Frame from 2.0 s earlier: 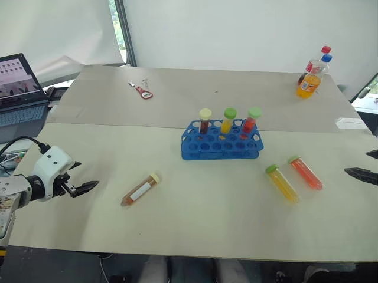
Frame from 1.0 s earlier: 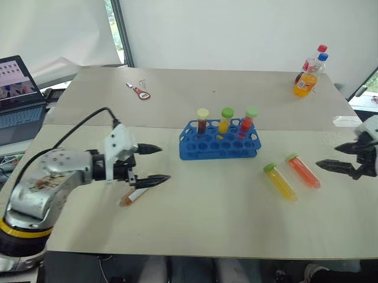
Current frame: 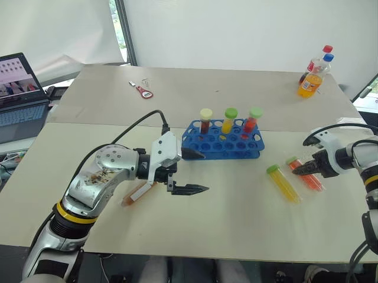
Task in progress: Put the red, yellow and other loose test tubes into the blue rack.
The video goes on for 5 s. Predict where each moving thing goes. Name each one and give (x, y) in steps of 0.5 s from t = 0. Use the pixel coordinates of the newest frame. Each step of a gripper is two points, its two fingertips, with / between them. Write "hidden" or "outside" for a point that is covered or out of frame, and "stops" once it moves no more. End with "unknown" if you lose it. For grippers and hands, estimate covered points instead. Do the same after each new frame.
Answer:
red test tube with green cap: (305, 174) (280, 141) (264, 119) (255, 127) (253, 127) (255, 128) (254, 139) stops
yellow test tube with green cap: (283, 184) (283, 184) (283, 184) (283, 184) (283, 184) hidden hidden (283, 184) (283, 184) (283, 187) (242, 140)
left gripper: (206, 157)/(209, 188) (196, 150)/(202, 180) (193, 149)/(199, 178) (197, 148)/(203, 178) (197, 145)/(205, 174) (198, 141)/(208, 169) (197, 154)/(202, 183) (196, 169)/(196, 200) (203, 176)/(202, 209) (202, 175)/(202, 208) (187, 156)/(193, 185)
right gripper: (303, 166)/(292, 172) (283, 132)/(269, 136) (271, 110)/(255, 113) (262, 118)/(247, 120) (259, 119)/(245, 120) (262, 121)/(246, 121) (279, 142)/(258, 146) (297, 159)/(275, 170) (286, 176)/(273, 184) (283, 178)/(275, 185) (247, 133)/(236, 138)

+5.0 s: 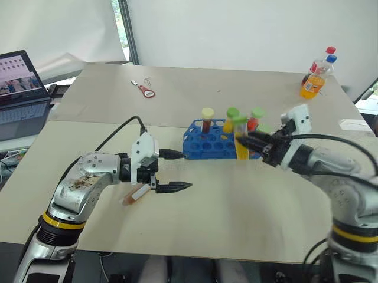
yellow test tube with green cap: (242, 140) (228, 129) (228, 130) (227, 132) (228, 135) (230, 140) (234, 139) stops
brown test tube with cream cap: (141, 190) (141, 190) (141, 190) (141, 190) (141, 190) (141, 190) (141, 190) (141, 190) (141, 190) (144, 178) (211, 123)
left gripper: (187, 156)/(193, 185) (184, 146)/(193, 171) (183, 143)/(193, 168) (182, 140)/(193, 165) (180, 138)/(191, 163) (175, 137)/(188, 159) (142, 166)/(154, 187) (138, 175)/(149, 193) (145, 175)/(155, 192) (151, 169)/(157, 179) (217, 111)/(224, 119)
right gripper: (247, 133)/(236, 138) (235, 123)/(223, 124) (235, 124)/(223, 126) (234, 126)/(223, 127) (237, 128)/(222, 130) (245, 132)/(221, 136) (233, 157)/(216, 179) (222, 168)/(217, 199) (225, 164)/(218, 193) (237, 160)/(229, 189) (254, 160)/(239, 185)

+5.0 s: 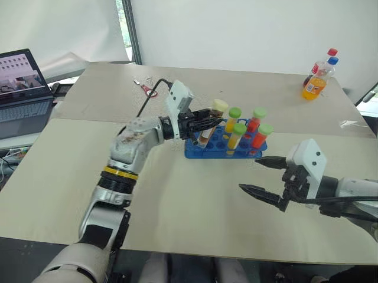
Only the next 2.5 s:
brown test tube with cream cap: (211, 123) (217, 125) (220, 126) (218, 129) (216, 132) (212, 138)
left gripper: (217, 111)/(224, 119) (222, 114)/(229, 121) (224, 115)/(232, 122) (222, 118)/(230, 125) (214, 122)/(223, 130) (186, 133)/(199, 150)
right gripper: (254, 160)/(239, 185) (262, 163)/(244, 186) (268, 164)/(247, 186) (266, 154)/(245, 175) (270, 147)/(246, 168) (274, 141)/(251, 161)

